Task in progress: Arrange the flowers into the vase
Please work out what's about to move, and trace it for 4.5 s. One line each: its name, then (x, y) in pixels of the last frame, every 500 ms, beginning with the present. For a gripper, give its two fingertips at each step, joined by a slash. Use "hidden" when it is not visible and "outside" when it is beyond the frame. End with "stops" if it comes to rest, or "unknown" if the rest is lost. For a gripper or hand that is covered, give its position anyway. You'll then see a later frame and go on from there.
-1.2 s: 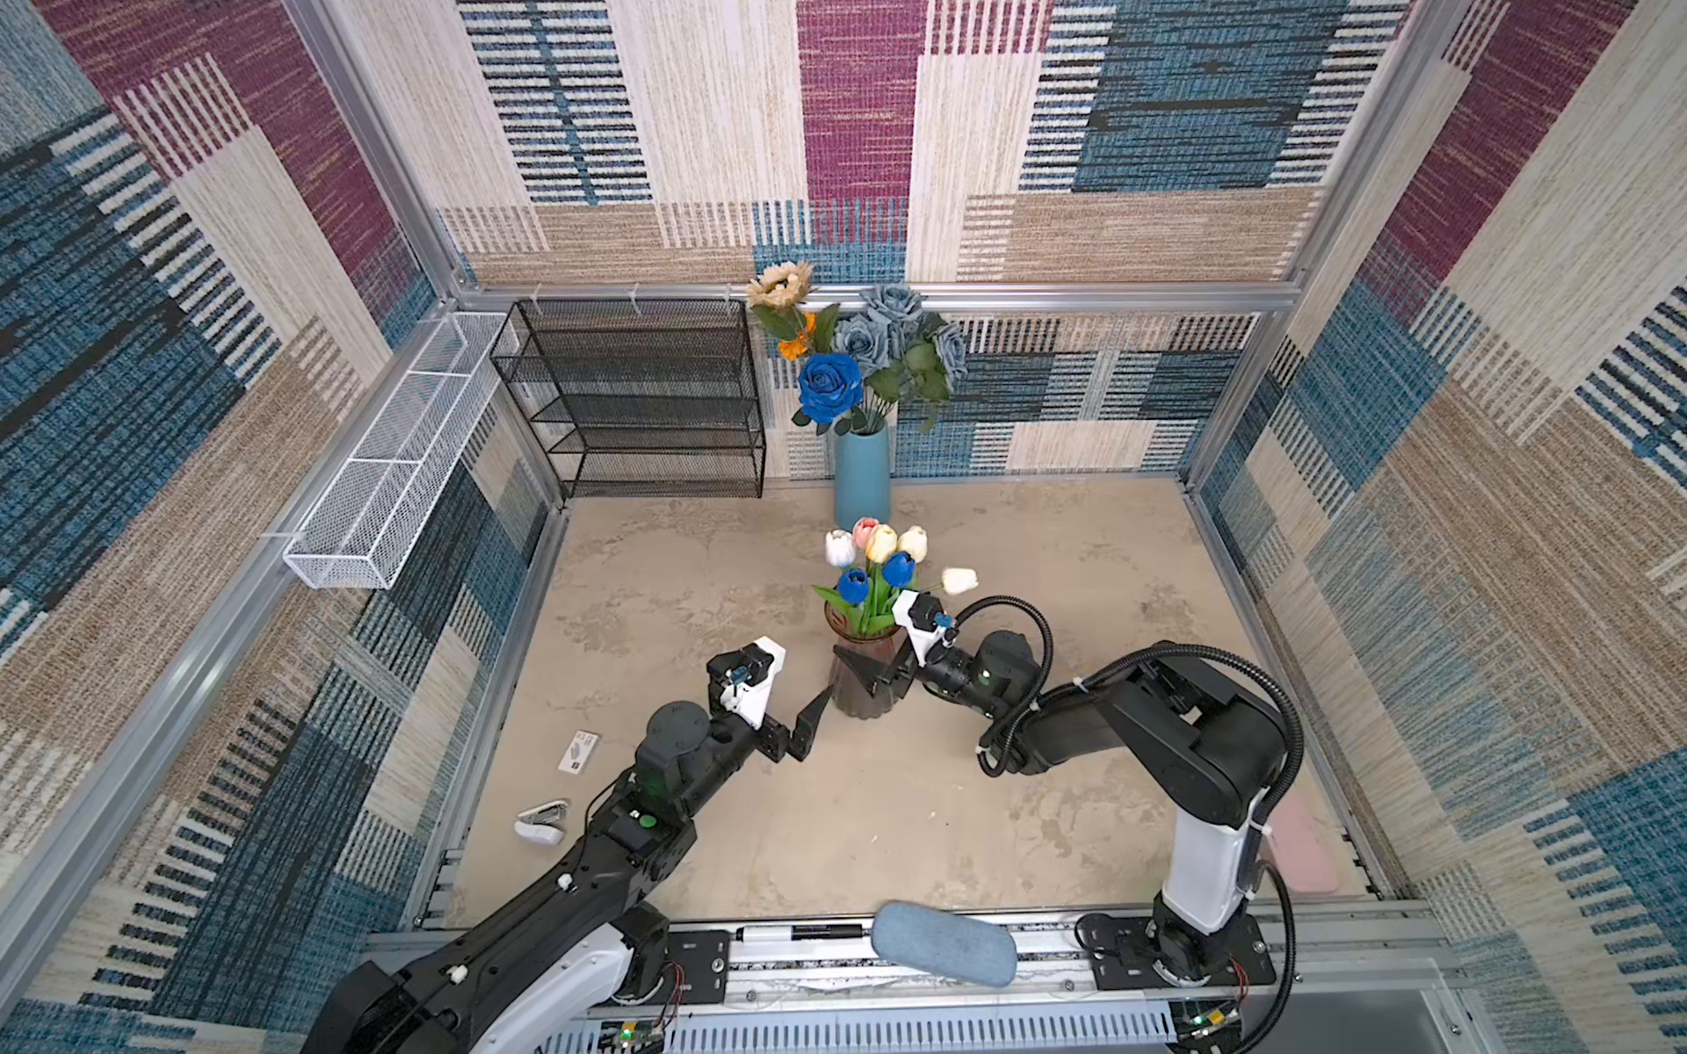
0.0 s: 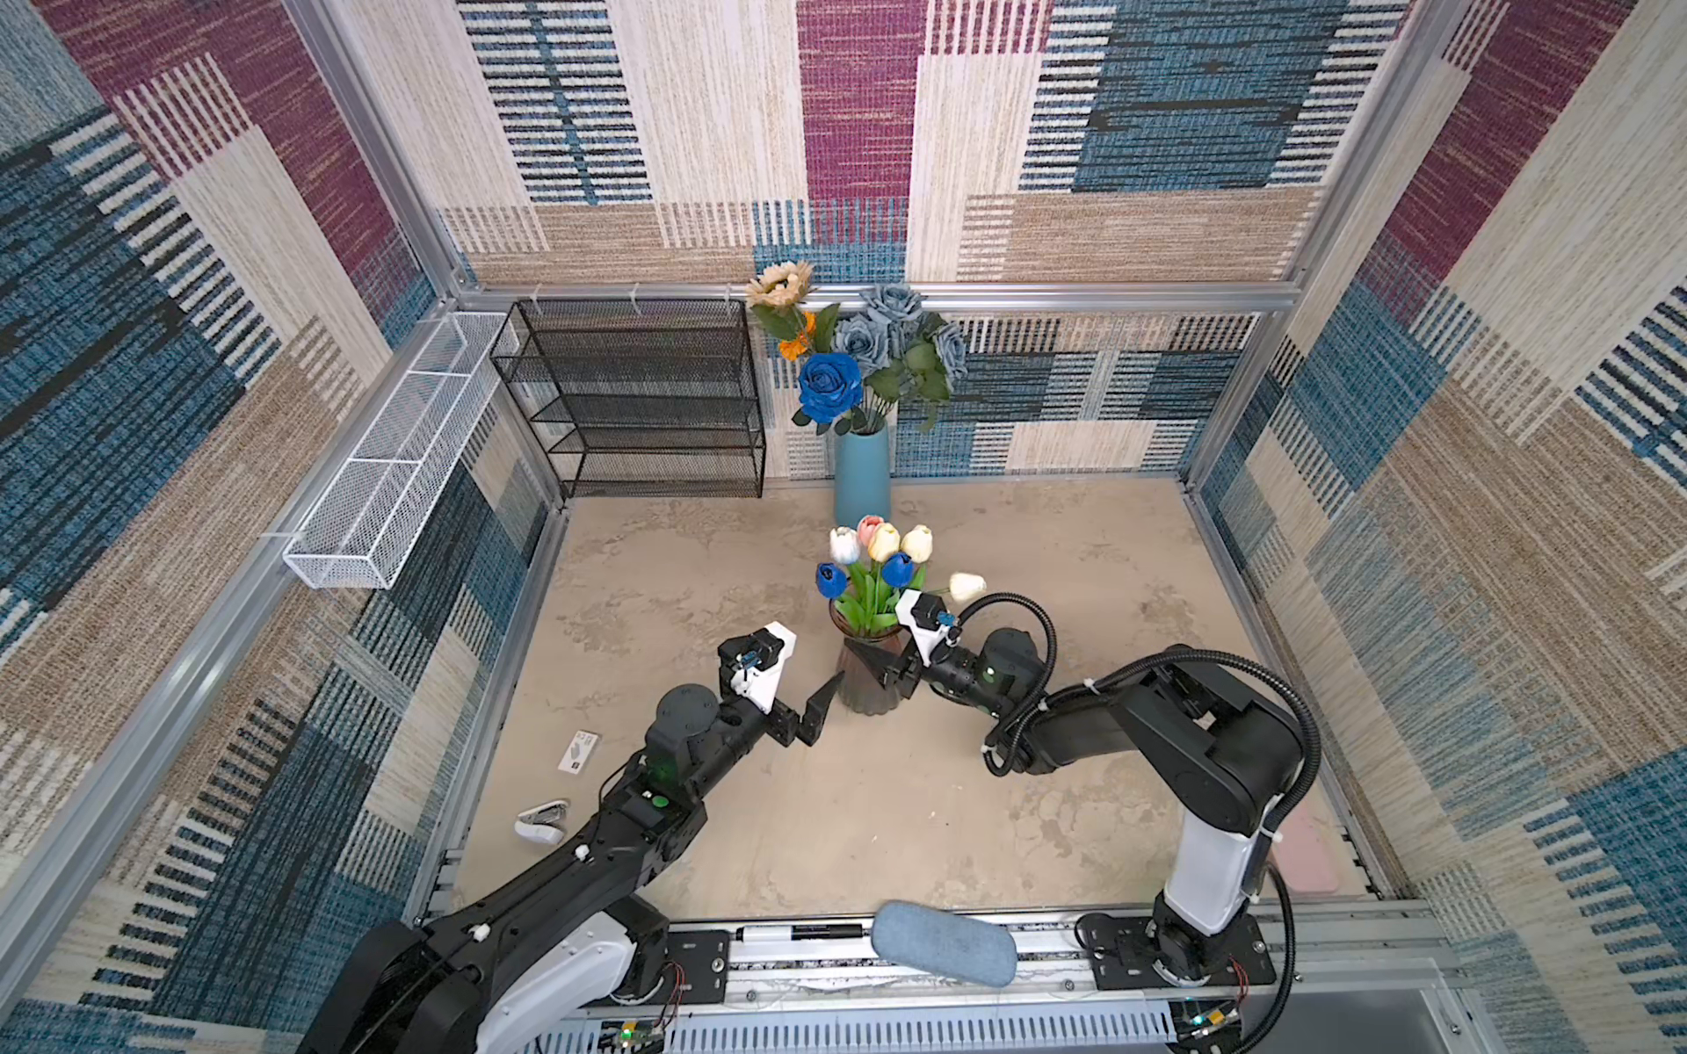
brown vase with tulips: (875, 622) (937, 542) (981, 475) stops
robot's left gripper: (781, 630)/(840, 672) (821, 582)/(877, 628) (860, 567)/(909, 611) (857, 570)/(906, 614) (849, 566)/(900, 611) (831, 563)/(886, 608) (749, 597)/(817, 621) (612, 645)/(683, 632) (626, 676)/(692, 670) (632, 628)/(696, 625)
robot's right gripper: (849, 636)/(874, 599) (918, 539)/(949, 509) (958, 468)/(990, 447) (949, 461)/(979, 441) (948, 472)/(994, 441) (964, 499)/(1015, 469) (991, 545)/(1053, 514) (1078, 610)/(1155, 613) (1092, 622)/(1165, 626) (1089, 610)/(1159, 611)

